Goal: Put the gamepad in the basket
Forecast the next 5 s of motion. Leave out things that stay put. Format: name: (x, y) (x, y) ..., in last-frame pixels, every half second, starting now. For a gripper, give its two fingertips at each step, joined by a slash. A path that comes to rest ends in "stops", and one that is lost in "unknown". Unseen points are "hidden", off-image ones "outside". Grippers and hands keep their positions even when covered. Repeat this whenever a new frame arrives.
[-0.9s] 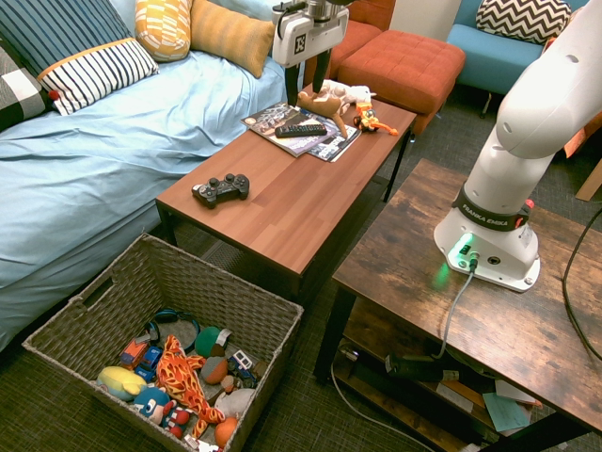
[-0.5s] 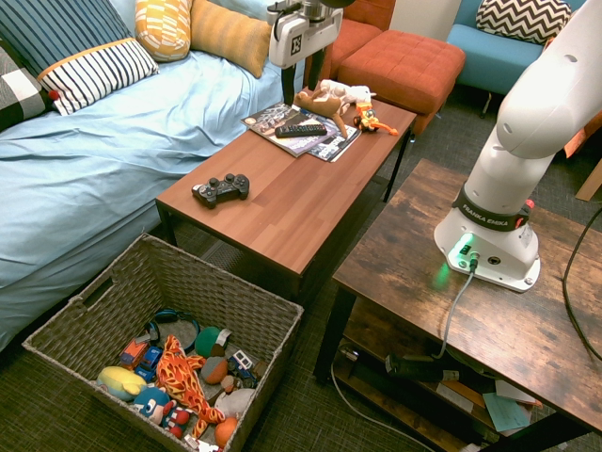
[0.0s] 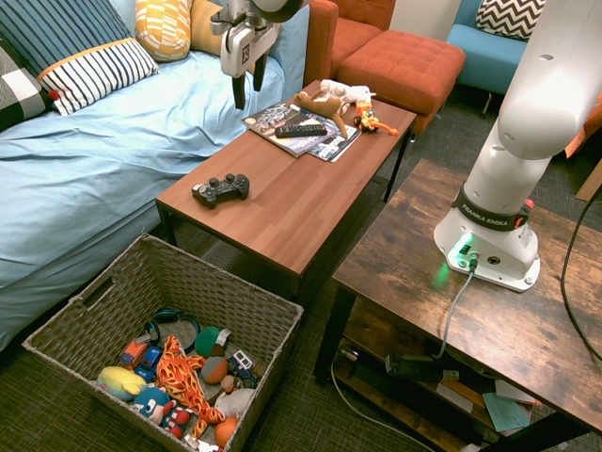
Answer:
black gamepad: (221, 190) (221, 190) (221, 190) (221, 190) (221, 190) (221, 190) (219, 189) (216, 187) (202, 206) (178, 258) (171, 310)
robot gripper: (240, 109)/(257, 90) (225, 131)/(232, 111) (222, 157)/(222, 135) (224, 178)/(221, 155) (226, 193)/(220, 170) (229, 201)/(220, 179) (226, 203)/(218, 182) (218, 200)/(214, 182) (198, 221)/(199, 203) (168, 276)/(175, 256) (158, 327)/(168, 306)

